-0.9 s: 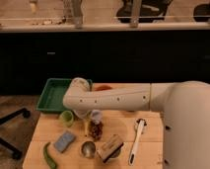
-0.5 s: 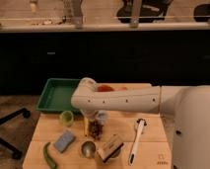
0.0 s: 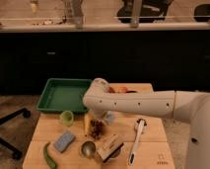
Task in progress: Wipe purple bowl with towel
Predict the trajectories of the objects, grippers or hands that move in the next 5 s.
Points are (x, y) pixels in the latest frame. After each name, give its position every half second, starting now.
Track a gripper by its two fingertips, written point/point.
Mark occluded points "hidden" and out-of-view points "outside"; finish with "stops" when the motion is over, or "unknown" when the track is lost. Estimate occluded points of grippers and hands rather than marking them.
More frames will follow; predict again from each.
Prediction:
light blue towel: (109, 118) (108, 118) (113, 118) (128, 118) (137, 119) (138, 115) (138, 109) (133, 103) (129, 104) (134, 106) (138, 106)
robot's right gripper: (98, 120)/(97, 119) (99, 120)/(98, 119) (101, 119)/(100, 118) (118, 117)/(117, 116) (126, 116)/(125, 114) (129, 113)/(129, 111) (128, 106)/(128, 105) (123, 101)/(122, 100) (118, 104)/(117, 103) (126, 109)/(125, 108) (129, 106)/(129, 105)

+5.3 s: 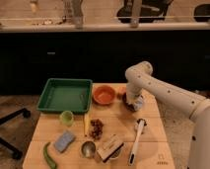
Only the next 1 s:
light blue towel: (138, 103) (131, 103) (132, 106)
robot's right gripper: (128, 103)/(128, 102) (120, 103)/(119, 102) (121, 107)/(120, 106)

